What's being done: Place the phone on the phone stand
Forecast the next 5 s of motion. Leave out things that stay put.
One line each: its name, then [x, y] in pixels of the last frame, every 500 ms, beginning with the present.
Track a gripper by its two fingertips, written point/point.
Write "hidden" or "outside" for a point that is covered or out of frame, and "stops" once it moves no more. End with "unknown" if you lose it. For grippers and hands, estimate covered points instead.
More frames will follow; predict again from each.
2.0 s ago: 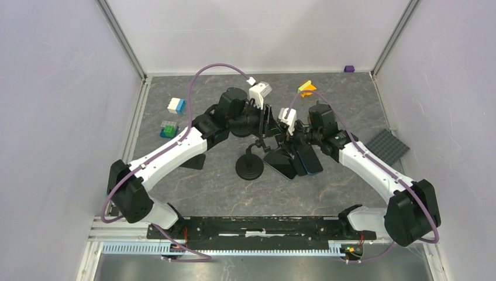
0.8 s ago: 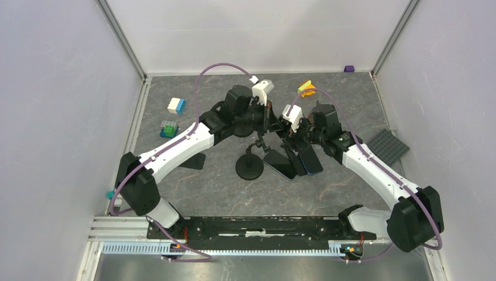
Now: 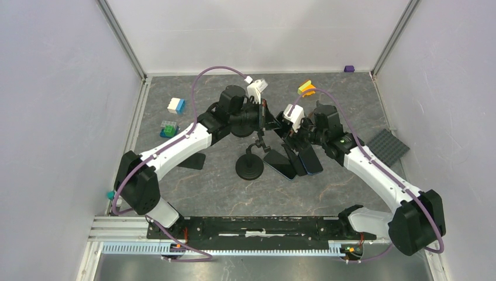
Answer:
black smartphone: [281, 127] [282, 127] [282, 127] [282, 127] [282, 127] [283, 128] [284, 128] [282, 133] [281, 140] [277, 148] [273, 156]
black round-base phone stand: [252, 159] [252, 159] [252, 159] [252, 159] [252, 159] [252, 159] [252, 159] [252, 159] [253, 161] [254, 165] [254, 170]
left gripper: [281, 124]/[280, 128] [279, 128]/[278, 131] [279, 128]/[278, 132] [279, 127]/[278, 131] [275, 128]/[273, 132] [265, 133]/[263, 140] [255, 137]/[252, 147] [260, 145]/[252, 154] [264, 149]/[257, 157] [264, 154]/[259, 160] [262, 158]/[258, 164]
right gripper: [282, 132]/[287, 140] [282, 133]/[287, 140] [283, 133]/[288, 140] [283, 133]/[288, 141] [284, 134]/[288, 141] [286, 134]/[289, 141] [287, 134]/[291, 141] [286, 138]/[289, 145] [283, 142]/[286, 151] [278, 149]/[282, 159] [273, 155]/[279, 167]

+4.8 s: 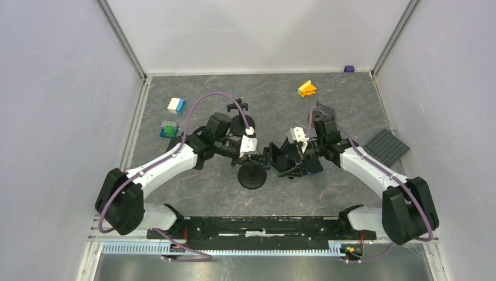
black smartphone: [274, 155] [269, 158] [267, 158] [265, 155] [264, 151] [262, 144] [264, 141] [269, 147] [271, 147] [272, 147] [272, 153]
black round-base phone stand: [254, 170] [254, 171] [255, 171] [254, 170] [252, 167] [251, 162] [252, 160] [255, 164] [256, 163] [257, 163] [258, 168]
right gripper: [275, 155]/[281, 166] [269, 156]/[274, 169] [268, 156]/[273, 170] [266, 154]/[271, 169] [264, 151]/[269, 166] [263, 144]/[268, 160] [264, 142]/[269, 157] [268, 148]/[272, 163] [269, 148]/[273, 164] [269, 148]/[274, 166] [274, 142]/[278, 161]

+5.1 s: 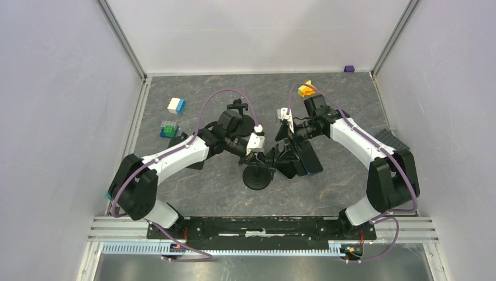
black smartphone: [272, 155] [269, 158] [266, 159] [263, 159] [263, 158] [254, 151] [234, 137] [233, 127] [230, 121] stops
black round-base phone stand: [259, 170] [257, 173] [253, 174] [250, 174] [250, 172] [240, 163] [219, 145] [221, 139] stops
left gripper: [267, 161]/[262, 166] [265, 164]/[260, 169] [260, 166]/[255, 171] [256, 166]/[250, 173] [254, 162]/[249, 168] [246, 150]/[242, 155] [228, 133]/[224, 138] [227, 127]/[223, 132] [222, 116]/[217, 129] [210, 106]/[210, 128] [203, 109]/[210, 128]
right gripper: [275, 140]/[279, 159] [280, 131]/[288, 156] [271, 138]/[278, 162] [262, 143]/[269, 166] [267, 138]/[274, 162] [280, 134]/[282, 159] [284, 137]/[284, 161] [284, 137]/[283, 161] [277, 130]/[276, 153] [254, 113]/[255, 129] [234, 103]/[239, 114]

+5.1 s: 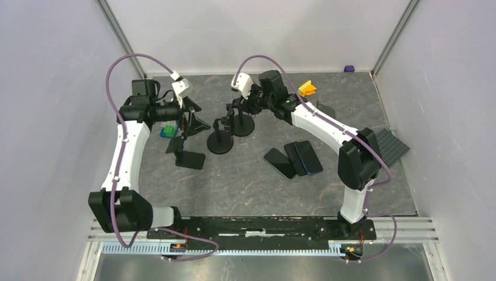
black round-base phone stand: [241, 120] [245, 113] [261, 126] [255, 152] [248, 172] [246, 177] stops
blue-edged smartphone: [308, 158] [308, 158] [308, 158] [308, 158] [308, 158] [308, 158] [307, 159] [305, 160] [303, 161] [302, 162] [300, 163]
left gripper: [201, 109]/[211, 127] [201, 114]/[212, 133] [212, 113]/[220, 135] [223, 126]/[227, 146] [230, 145]/[232, 163] [240, 157]/[237, 170] [244, 160]/[239, 172] [246, 161]/[241, 172] [247, 163]/[243, 172] stops
right gripper: [233, 103]/[238, 113] [236, 99]/[241, 106] [255, 110]/[260, 117] [252, 134]/[256, 141] [248, 156]/[254, 162] [248, 162]/[255, 168] [257, 160]/[263, 168] [269, 157]/[275, 165] [280, 154]/[286, 163] [291, 151]/[297, 161] [302, 148]/[308, 159]

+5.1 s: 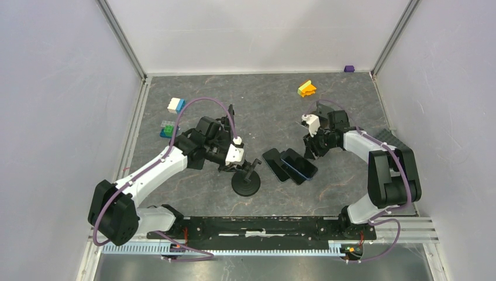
blue-edged smartphone: [299, 164] [298, 166] [298, 166] [298, 164] [307, 155] [311, 150] [311, 150] [311, 150] [310, 153] stops
left gripper: [250, 165]/[246, 172] [250, 163]/[245, 171] [244, 157]/[239, 171] [244, 146]/[247, 156] [269, 124]/[279, 146] [292, 112]/[301, 134] [289, 110]/[298, 132] [276, 98]/[287, 122] [274, 100]/[286, 123] stops
right gripper: [305, 147]/[312, 158] [300, 157]/[311, 172] [296, 163]/[313, 181] [296, 163]/[314, 180] [305, 156]/[321, 173] [311, 155]/[327, 172] [309, 146]/[323, 161] [305, 144]/[322, 160] [303, 147]/[321, 163] [306, 149]/[323, 165] [305, 153]/[321, 168]

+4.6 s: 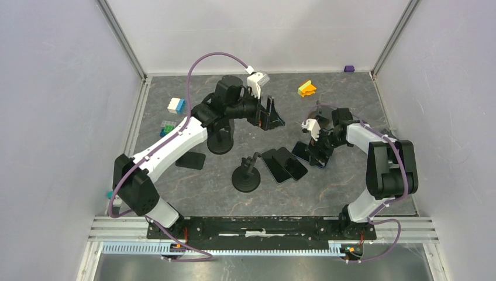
blue-edged smartphone: [310, 154] [310, 155] [308, 154] [315, 153] [314, 157] [313, 155] [312, 154] [311, 153] [311, 149] [312, 141] [312, 130]
left gripper: [273, 101]/[285, 124] [272, 102]/[284, 125] [274, 101]/[285, 124] [287, 100]/[295, 124] [291, 108]/[298, 132] [296, 117]/[302, 141] [298, 123]/[304, 144] [304, 134]/[306, 148] [309, 141]/[307, 146] [310, 134]/[308, 139] [309, 125]/[307, 129]

